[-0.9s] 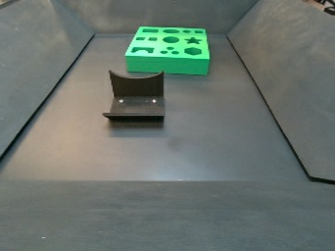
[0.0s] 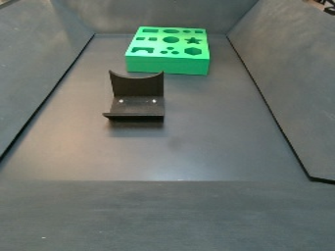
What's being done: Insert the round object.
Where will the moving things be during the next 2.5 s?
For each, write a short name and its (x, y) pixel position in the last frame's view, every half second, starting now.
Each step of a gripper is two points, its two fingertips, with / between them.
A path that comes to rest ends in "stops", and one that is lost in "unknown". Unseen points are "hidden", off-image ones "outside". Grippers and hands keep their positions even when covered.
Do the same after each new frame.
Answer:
purple cylinder: hidden (177, 0) (176, 5) (176, 21) (174, 22) (173, 23)
robot gripper: outside outside (165, 2)/(187, 2) (166, 19)/(186, 20) (164, 21)/(185, 22) (163, 22)/(184, 23)

